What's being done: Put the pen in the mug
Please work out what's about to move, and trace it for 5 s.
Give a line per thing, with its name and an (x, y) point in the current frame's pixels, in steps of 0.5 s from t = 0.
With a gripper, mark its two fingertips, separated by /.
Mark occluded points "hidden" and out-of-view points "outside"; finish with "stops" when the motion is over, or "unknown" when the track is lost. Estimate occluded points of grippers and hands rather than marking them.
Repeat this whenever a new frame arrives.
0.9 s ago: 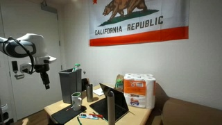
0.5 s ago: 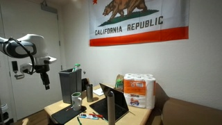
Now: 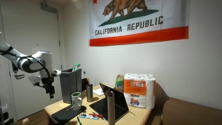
pen: (70, 108) (70, 108) (70, 108) (70, 108) (70, 108) (70, 108) (70, 108) (69, 107) (65, 97) (60, 86) (61, 87)
gripper: (52, 98)/(48, 93) (57, 104)/(52, 100) (64, 108)/(58, 105) (67, 110)/(61, 107) (70, 109)/(64, 107) (69, 110)/(65, 108) (68, 108)/(67, 108) (67, 108)/(67, 107) (61, 97)/(61, 97) (53, 86)/(53, 86) (57, 82)/(56, 82)

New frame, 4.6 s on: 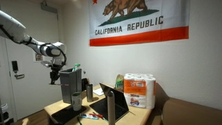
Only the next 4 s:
pen: (59, 84) (61, 87) (64, 90) (66, 93) (68, 96) (71, 99) (76, 99) stops
gripper: (53, 84)/(52, 84) (57, 82)/(57, 82) (60, 88)/(59, 87) (60, 91)/(60, 91) (62, 94)/(62, 94) (63, 98)/(62, 96) (66, 97)/(63, 93) (68, 89)/(64, 85) (64, 76)/(61, 74)

